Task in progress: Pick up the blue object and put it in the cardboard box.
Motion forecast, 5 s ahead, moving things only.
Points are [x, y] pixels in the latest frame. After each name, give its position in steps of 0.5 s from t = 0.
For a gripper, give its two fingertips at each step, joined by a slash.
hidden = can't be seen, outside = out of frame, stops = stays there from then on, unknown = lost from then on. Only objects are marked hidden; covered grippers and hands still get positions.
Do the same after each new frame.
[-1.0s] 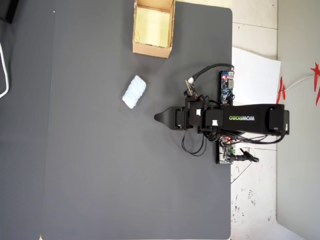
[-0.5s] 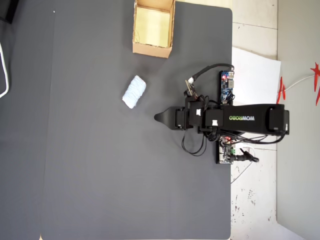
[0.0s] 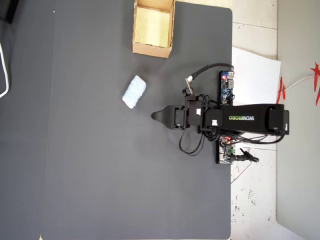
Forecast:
light blue spool of yarn: [134, 92] [134, 92] [134, 92] [134, 92] [132, 91] [128, 84] [131, 58] [151, 19] [151, 19] [153, 33] [153, 33]
gripper: [153, 118]/[150, 113] [152, 114]/[150, 110] [145, 99]/[138, 97] [137, 96]/[126, 93] [128, 92]/[118, 89] [117, 84]/[112, 82] [117, 53]/[114, 49] [146, 6]/outside [153, 14]/[149, 2] [134, 32]/[133, 22] [137, 106]/[137, 101]

